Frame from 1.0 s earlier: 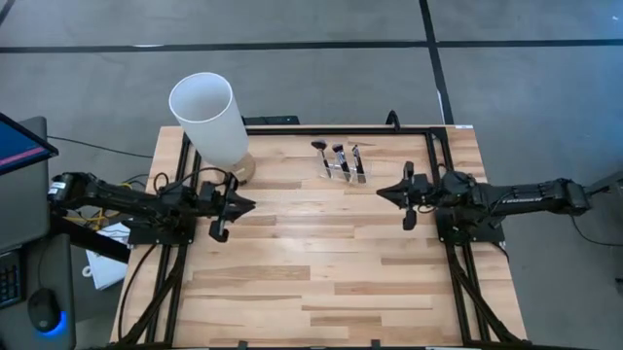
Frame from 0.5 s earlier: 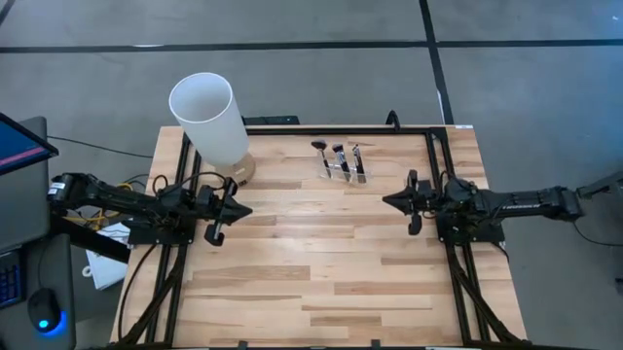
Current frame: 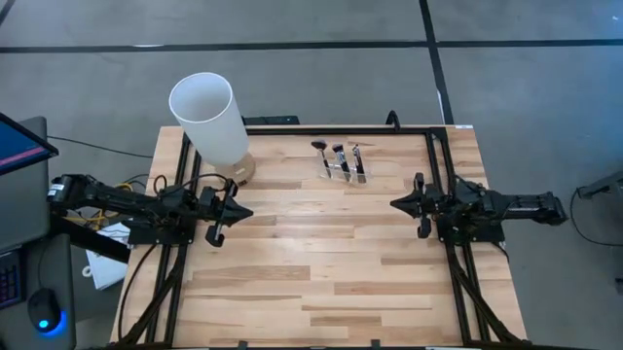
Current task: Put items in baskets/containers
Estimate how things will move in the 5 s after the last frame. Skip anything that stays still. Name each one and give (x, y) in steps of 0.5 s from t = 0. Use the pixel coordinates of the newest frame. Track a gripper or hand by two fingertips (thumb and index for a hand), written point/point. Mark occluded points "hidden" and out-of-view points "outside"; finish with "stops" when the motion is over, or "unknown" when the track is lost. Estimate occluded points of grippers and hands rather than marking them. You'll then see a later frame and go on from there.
robot's left gripper: (253, 214)/(253, 214) (243, 212)/(243, 212) (238, 213)/(238, 213) (233, 217)/(233, 217) (237, 221)/(237, 221) (246, 220)/(246, 220) (243, 211)/(243, 211) stops

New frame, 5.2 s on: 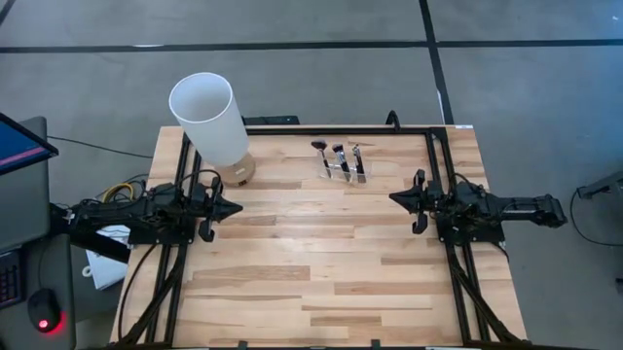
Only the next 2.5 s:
hand: outside (0, 338)/(9, 311) (9, 327)/(18, 305) (19, 316)/(28, 300) stops

